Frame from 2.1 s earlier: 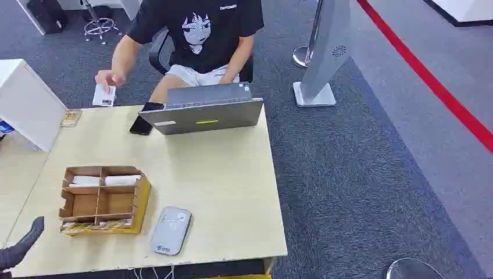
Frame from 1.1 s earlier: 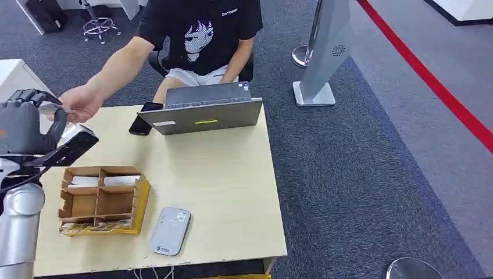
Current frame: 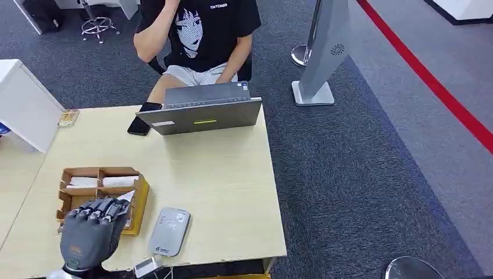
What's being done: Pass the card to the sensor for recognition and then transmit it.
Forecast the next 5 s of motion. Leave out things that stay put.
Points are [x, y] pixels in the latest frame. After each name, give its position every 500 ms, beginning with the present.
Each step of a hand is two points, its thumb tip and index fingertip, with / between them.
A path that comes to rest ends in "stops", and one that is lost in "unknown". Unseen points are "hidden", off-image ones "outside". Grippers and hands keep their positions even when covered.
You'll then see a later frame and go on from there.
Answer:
white ID card: [122, 201] [135, 226] [156, 230] [158, 218] [129, 186] [94, 152] [95, 159] [104, 178] [121, 207] [121, 208] [118, 197]
grey robot hand: [123, 208]/[126, 203] [144, 225]/[143, 221] [165, 230]/[164, 225] [168, 220]/[167, 214] [139, 187]/[138, 180] [103, 152]/[101, 145] [102, 160]/[100, 151] [104, 175]/[92, 155] [105, 197]/[67, 165] [116, 213]/[86, 183] [122, 223]/[106, 191]
human hand on the left: outside outside outside outside outside [99, 103]/[101, 121] [93, 138]/[94, 151] [94, 142]/[98, 156] [86, 154]/[75, 158] [119, 195]/[106, 205] [127, 201]/[108, 209]

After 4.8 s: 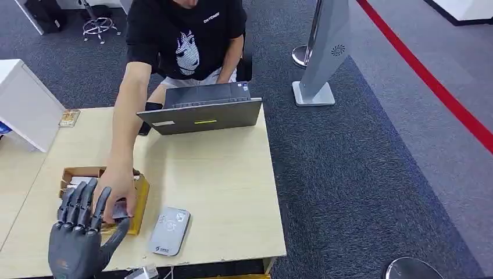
white ID card: [120, 209] [114, 180] [108, 150] [102, 121] stops
beige printed card: [105, 227] [105, 227] [105, 227] [105, 227] [105, 227] [105, 227] [105, 227] [105, 223] [106, 220] [105, 213] [96, 199]
grey robot hand: [127, 220]/[108, 188] [115, 228]/[103, 194] [103, 237]/[98, 201] [92, 246]/[92, 207] [95, 239]/[100, 201] [100, 238]/[106, 201] [102, 233]/[108, 203] [101, 229]/[104, 214] [99, 227]/[102, 220] [96, 222]/[99, 215] [85, 212]/[89, 205]
human hand on the left: [131, 213]/[110, 221] [122, 182]/[104, 191] [112, 150]/[98, 161] [103, 119]/[92, 130] [102, 119]/[92, 131] [102, 120]/[93, 131] [102, 120]/[93, 131] [102, 120]/[93, 131] [102, 118]/[91, 129] [101, 116]/[87, 126] [100, 113]/[95, 123]

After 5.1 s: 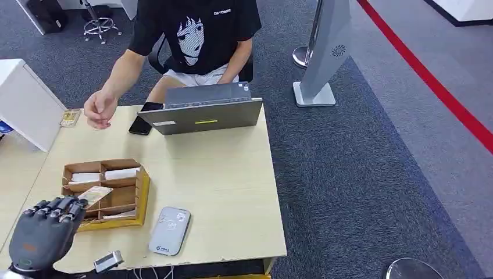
beige printed card: [92, 197] [51, 163] [44, 157] [46, 151] [58, 132] [68, 118] [69, 119] hidden hidden hidden hidden
grey robot hand: [82, 210]/[85, 202] [47, 169]/[50, 162] [41, 164]/[44, 157] [41, 166]/[43, 157] [48, 182]/[40, 164] [47, 205]/[31, 182] [10, 258]/[0, 250] outside outside outside outside
human hand on the left: [100, 113]/[98, 122] [68, 142]/[63, 164] [57, 136]/[44, 151] [60, 128]/[48, 144] [65, 118]/[56, 127] [72, 110]/[63, 115] [79, 108]/[64, 124] [80, 107]/[70, 126] [80, 108]/[72, 126] [112, 99]/[107, 114] [167, 82]/[164, 95]

